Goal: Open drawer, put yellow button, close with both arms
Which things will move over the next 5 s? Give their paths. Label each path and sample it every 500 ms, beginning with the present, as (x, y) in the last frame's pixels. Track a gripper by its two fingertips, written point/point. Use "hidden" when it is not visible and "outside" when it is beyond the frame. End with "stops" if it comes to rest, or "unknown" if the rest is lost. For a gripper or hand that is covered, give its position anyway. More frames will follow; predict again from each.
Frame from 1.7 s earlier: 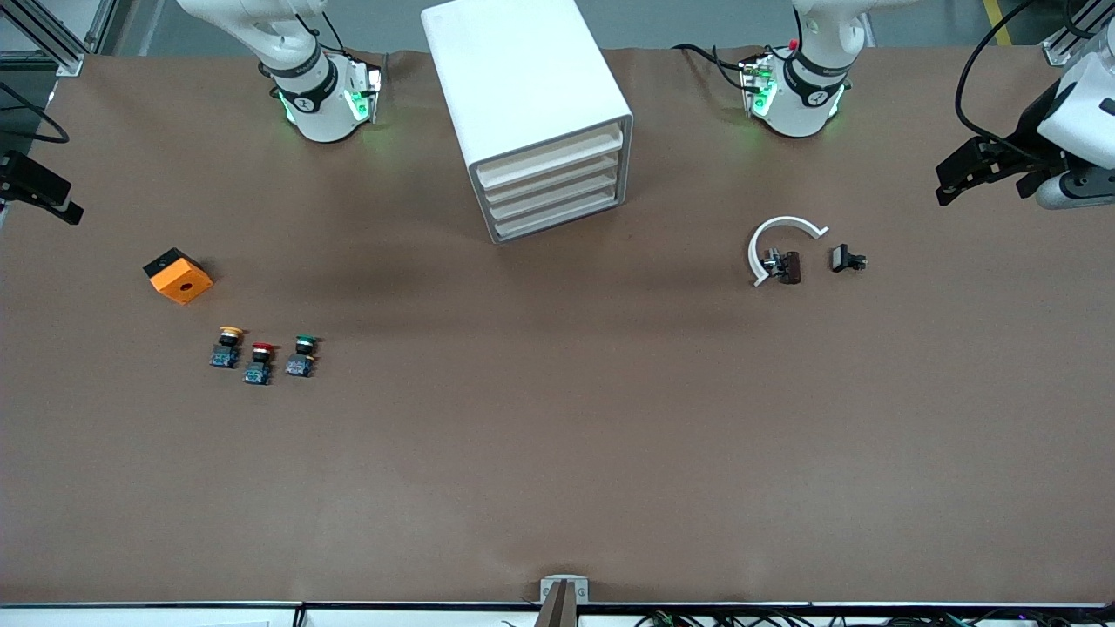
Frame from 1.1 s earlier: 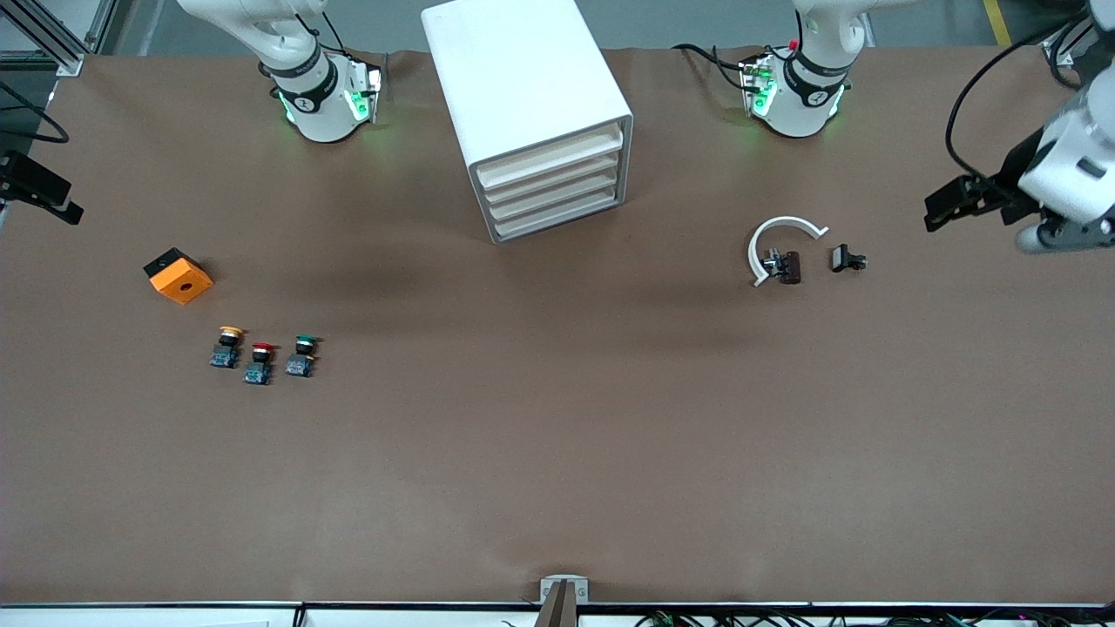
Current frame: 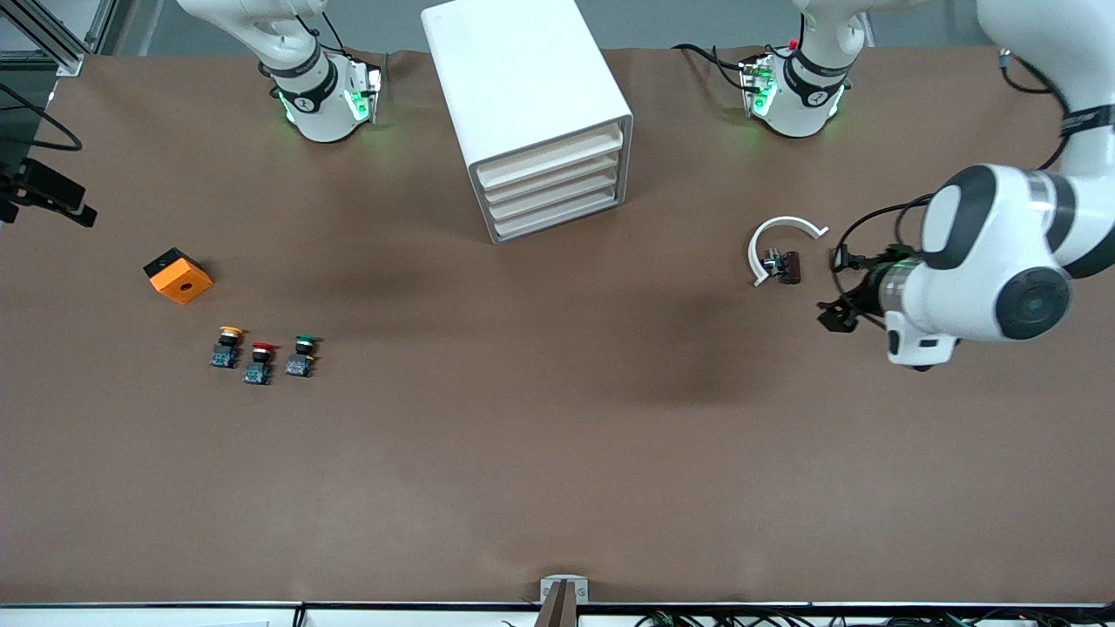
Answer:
yellow push button: (226, 348) (226, 348) (226, 348) (226, 348) (225, 348) (222, 351) (218, 353) (209, 341) (219, 296) (291, 238) (398, 201)
white drawer: (531, 103) (531, 103) (531, 103) (531, 103) (531, 103) (534, 111) (536, 119) (558, 166) (561, 189) stops
robot's left gripper: (825, 305)/(864, 265) (762, 311)/(773, 260) (679, 282)/(680, 235) (624, 235)/(616, 196) (584, 197)/(578, 166) (571, 176)/(565, 154) (569, 168)/(566, 162) (599, 214)/(597, 208) (620, 241)/(617, 233) (650, 274)/(641, 241) (722, 325)/(720, 270)
robot's right gripper: (17, 216)/(91, 220) (91, 269)/(152, 274) (135, 326)/(187, 332) (180, 346)/(226, 350) (194, 350)/(238, 354) (210, 351)/(233, 353) (208, 356)/(227, 358) (198, 346)/(218, 347) (208, 298)/(229, 304) (256, 236)/(279, 248) (400, 180)/(418, 199)

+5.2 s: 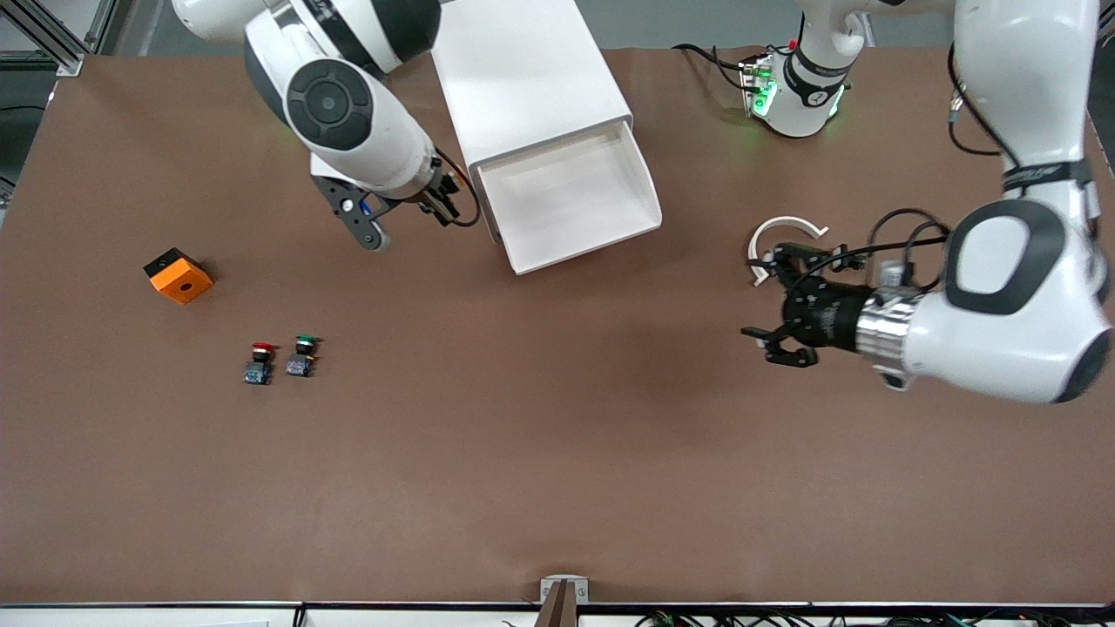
yellow push button: (437, 193) (515, 210) (550, 214) (565, 215) (566, 218) (566, 218) (566, 218) (566, 218) (552, 186) hidden hidden
white drawer: (564, 190) (564, 190) (564, 190) (564, 190) (564, 190) (564, 190) (564, 190) (564, 190) (550, 157) (535, 115) (532, 106)
robot's left gripper: (746, 327)/(751, 265) (841, 342)/(853, 277) (881, 326)/(914, 274) (878, 304)/(935, 274) (843, 299)/(898, 278) (741, 297)/(793, 284) (640, 270)/(689, 253) (593, 263)/(639, 245) (563, 237)/(609, 219) (537, 196)/(581, 176) (533, 192)/(573, 170)
robot's right gripper: (431, 183)/(446, 203) (513, 205)/(524, 226) (541, 206)/(552, 226) (553, 209)/(563, 229) (552, 194)/(573, 232) (546, 176)/(573, 222) (454, 131)/(507, 164) (275, 124)/(341, 130) (167, 147)/(229, 145) (112, 184)/(171, 188) (36, 209)/(106, 218)

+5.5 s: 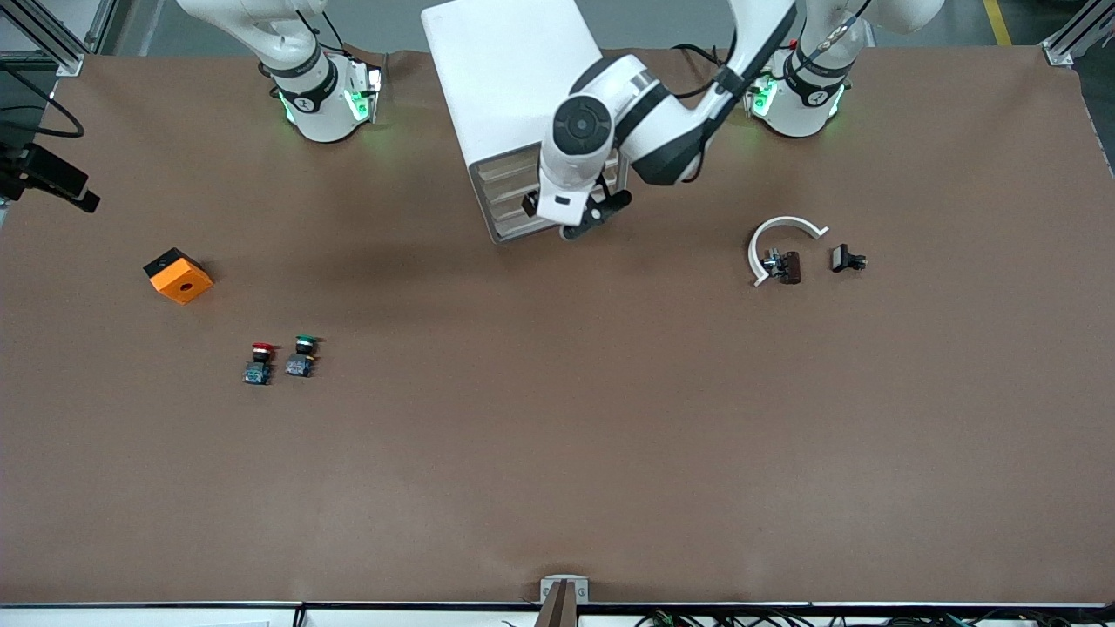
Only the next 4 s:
robot's left gripper: (539, 205)/(579, 180) (614, 284)/(653, 250) (754, 348)/(787, 304) (909, 318)/(945, 272) (977, 246)/(1036, 215) (1000, 189)/(1076, 182) (960, 175)/(1036, 172) (953, 184)/(1028, 182) (957, 187)/(1032, 185)

